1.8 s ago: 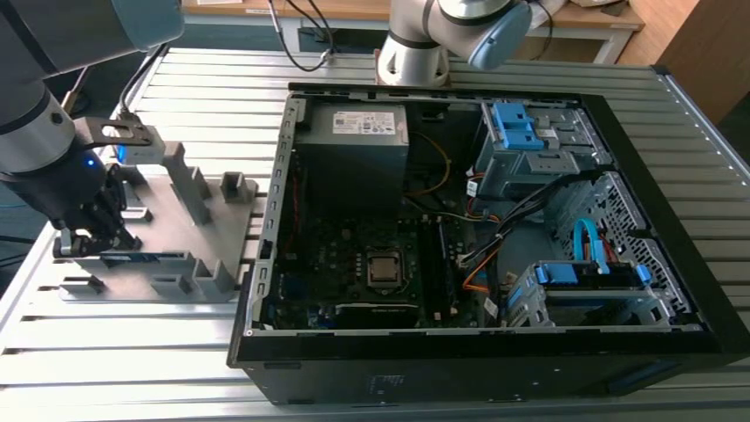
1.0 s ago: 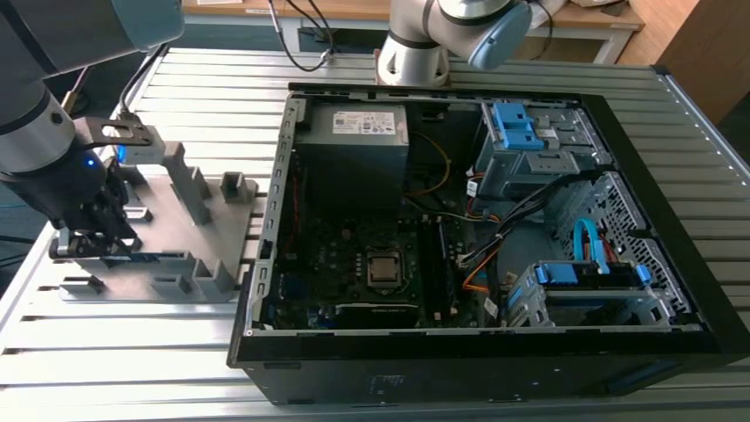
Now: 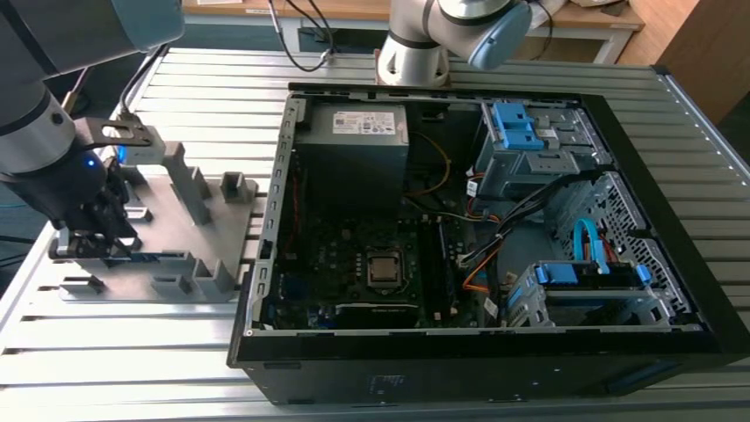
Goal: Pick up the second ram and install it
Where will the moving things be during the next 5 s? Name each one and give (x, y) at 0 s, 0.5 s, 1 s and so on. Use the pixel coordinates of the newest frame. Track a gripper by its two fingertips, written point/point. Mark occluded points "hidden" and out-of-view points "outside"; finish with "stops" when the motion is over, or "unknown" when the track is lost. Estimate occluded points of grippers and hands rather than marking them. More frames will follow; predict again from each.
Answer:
gripper: (126, 238)/(120, 255) (127, 238)/(121, 256) (128, 240)/(122, 258) (129, 242)/(123, 259) (130, 243)/(124, 260) (131, 244)/(125, 261) (132, 245)/(126, 262) (135, 248)/(129, 266) (135, 249)/(130, 266) (135, 249)/(130, 266) (133, 256)/(132, 260)

